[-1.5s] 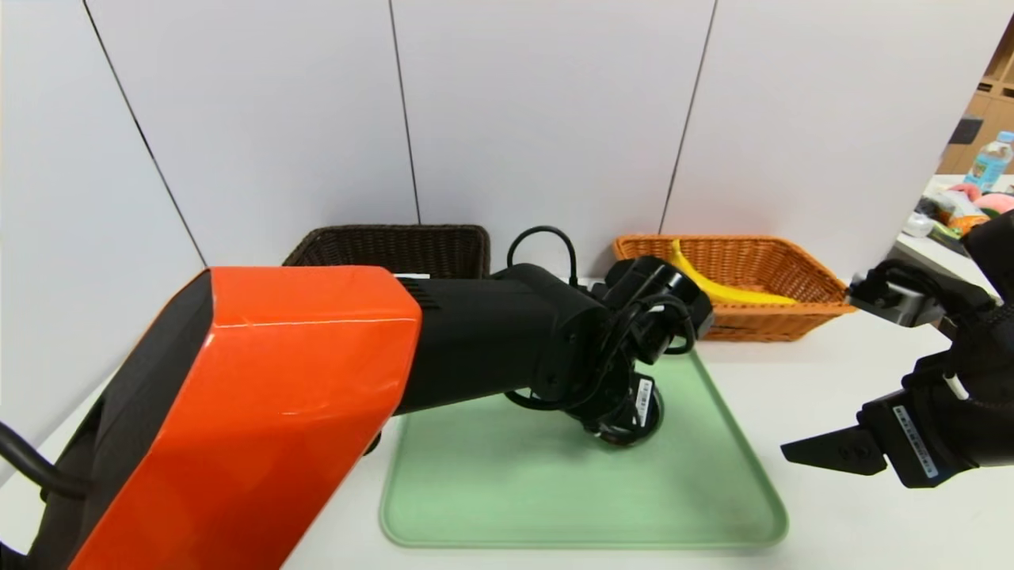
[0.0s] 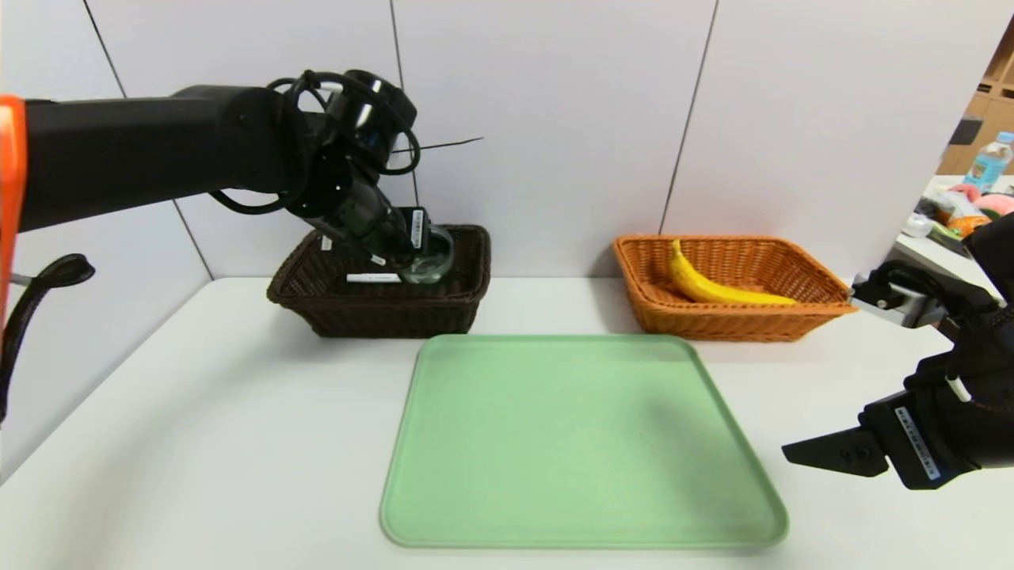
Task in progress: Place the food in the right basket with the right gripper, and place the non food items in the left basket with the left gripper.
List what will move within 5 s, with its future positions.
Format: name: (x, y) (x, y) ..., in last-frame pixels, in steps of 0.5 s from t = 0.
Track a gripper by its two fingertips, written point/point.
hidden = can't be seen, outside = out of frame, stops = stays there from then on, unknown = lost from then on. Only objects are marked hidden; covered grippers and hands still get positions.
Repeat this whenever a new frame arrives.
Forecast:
dark green glass cup: (425, 255) (431, 258) (439, 266) (439, 274) stops
robot's left gripper: (399, 248)/(403, 248) (408, 252)/(412, 252) (419, 262)/(422, 262) (418, 268)/(421, 268) (401, 265)/(438, 264) (359, 227)/(419, 225) (262, 283)/(351, 285) (133, 379)/(240, 383) outside/(114, 444) outside/(60, 517) outside
robot's right gripper: (788, 445)/(863, 411) (787, 450)/(862, 415) (788, 454)/(862, 418) (791, 460)/(865, 422) (796, 461)/(870, 423) (808, 442)/(884, 405) (894, 455)/(973, 407) outside outside outside outside

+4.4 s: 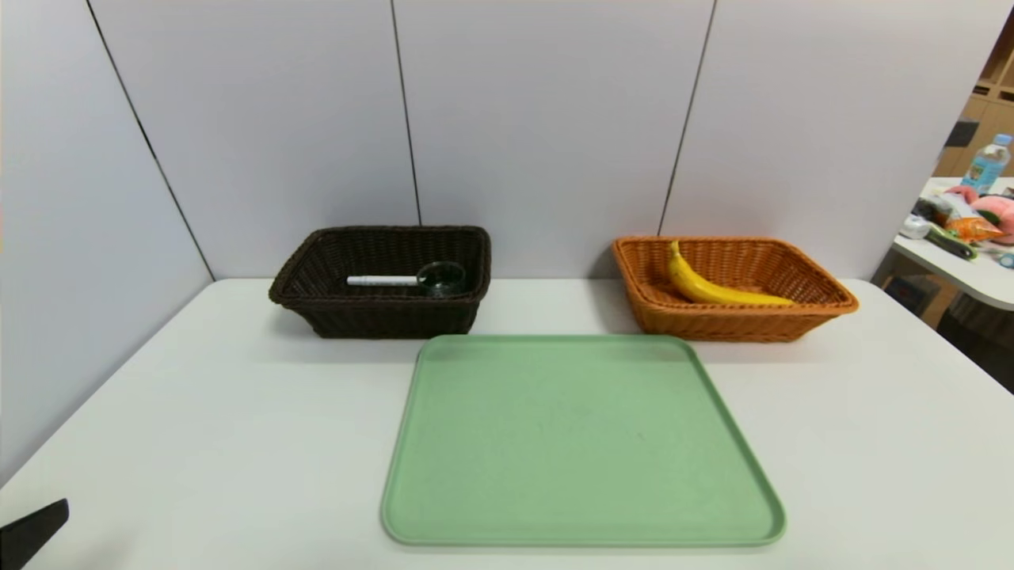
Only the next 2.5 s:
robot's left gripper: outside/(63, 505) outside outside outside outside outside

